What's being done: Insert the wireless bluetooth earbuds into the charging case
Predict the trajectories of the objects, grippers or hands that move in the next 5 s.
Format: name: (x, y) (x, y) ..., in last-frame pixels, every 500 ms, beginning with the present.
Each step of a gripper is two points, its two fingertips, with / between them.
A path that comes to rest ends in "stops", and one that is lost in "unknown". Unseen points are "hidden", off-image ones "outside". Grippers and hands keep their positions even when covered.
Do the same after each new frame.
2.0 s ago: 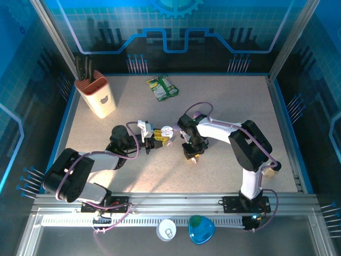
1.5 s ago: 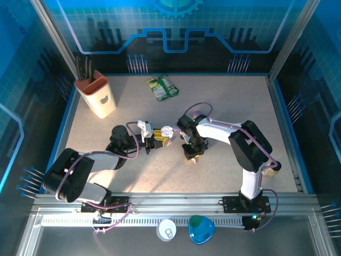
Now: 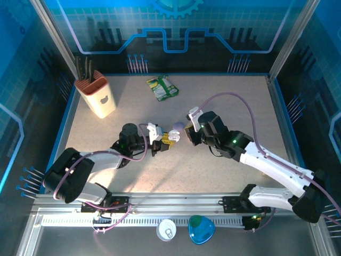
white charging case: (174, 136) (175, 135) (175, 134) (175, 133) (175, 132) (176, 132) (176, 132) (176, 132) (176, 132) (162, 125) (148, 118)
white earbud: hidden hidden hidden (175, 134) (176, 134) (177, 134) (177, 134) (177, 134) (177, 134) (165, 126) (151, 118)
robot's left gripper: (174, 139)/(174, 142) (176, 139)/(176, 142) (176, 138)/(177, 141) (176, 138)/(177, 141) (176, 136)/(177, 139) (177, 136)/(177, 139) (177, 136)/(177, 138) (177, 136)/(177, 138) (177, 136)/(177, 139) (163, 127)/(164, 129) (151, 121)/(153, 123)
robot's right gripper: (188, 129)/(190, 127) (180, 130)/(182, 128) (177, 133)/(179, 130) (176, 135)/(178, 132) (173, 138)/(181, 131) (181, 131)/(191, 124) (178, 138)/(187, 132) (181, 137)/(190, 131) (181, 134)/(190, 129) (186, 132)/(195, 130) (168, 137)/(178, 135)

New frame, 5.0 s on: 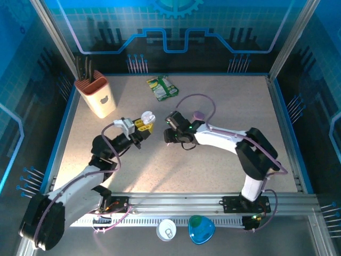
white charging case: (148, 118) (145, 117) (145, 117) (145, 117) (145, 118) (146, 118) (146, 119) (154, 123) (163, 128) (167, 131) (166, 131)
white earbud: (151, 118) (148, 118) (148, 118) (148, 118) (149, 118) (149, 119) (150, 119) (157, 124) (166, 130) hidden hidden
white earbud: (170, 142) hidden hidden hidden (172, 144) hidden hidden hidden (173, 131) (170, 132) (165, 132)
robot's left gripper: (150, 120)/(152, 123) (146, 120)/(148, 122) (147, 120)/(149, 122) (147, 121)/(149, 123) (148, 121)/(150, 123) (148, 122)/(150, 124) (148, 122)/(150, 124) (155, 127)/(156, 129) (166, 132)/(167, 134) (168, 135)/(169, 138) (168, 135)/(169, 138)
robot's right gripper: (168, 137)/(178, 135) (166, 140)/(175, 137) (168, 142)/(175, 140) (170, 146)/(177, 143) (167, 140)/(172, 138) (168, 143)/(172, 142) (173, 147)/(176, 146) (182, 141)/(185, 140) (179, 129)/(181, 127) (165, 127)/(167, 124) (164, 129)/(165, 127)

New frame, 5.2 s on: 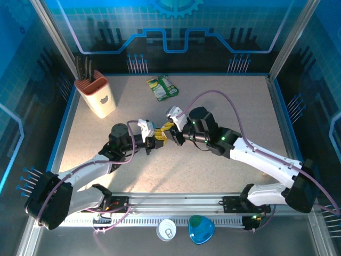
white charging case: (166, 131) (166, 131) (166, 131) (166, 131) (168, 132) (169, 133) (171, 137) (172, 141) (173, 139) (180, 135) (185, 142)
robot's left gripper: (168, 135)/(169, 137) (168, 135)/(169, 138) (167, 135)/(168, 138) (167, 135)/(168, 138) (169, 134)/(170, 136) (169, 135)/(170, 138) (171, 139)/(172, 142) (173, 143)/(173, 146) (173, 143)/(173, 146) (169, 129)/(173, 148) (168, 139)/(173, 156)
robot's right gripper: (164, 130)/(165, 127) (164, 130)/(166, 128) (163, 134)/(167, 128) (169, 127)/(177, 117) (168, 121)/(176, 117) (170, 128)/(178, 123) (174, 136)/(180, 127) (174, 144)/(176, 134) (174, 142)/(175, 138) (185, 130)/(187, 128) (188, 142)/(190, 142)

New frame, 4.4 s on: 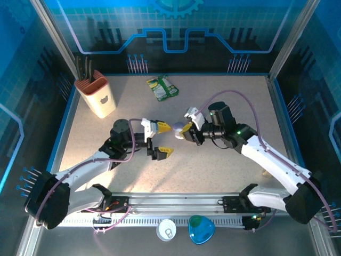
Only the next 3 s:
white charging case: (180, 134) (184, 141) (187, 146) stops
robot's left gripper: (171, 130)/(173, 149) (167, 137)/(173, 154) (168, 138)/(174, 154) (142, 119)/(157, 129) (118, 122)/(136, 126) (112, 119)/(129, 120) (112, 119)/(129, 119)
robot's right gripper: (182, 133)/(183, 131) (188, 141)/(190, 141) (187, 142)/(192, 143) (198, 124)/(216, 121) (226, 125)/(245, 124) (220, 118)/(237, 116) (220, 120)/(237, 117)

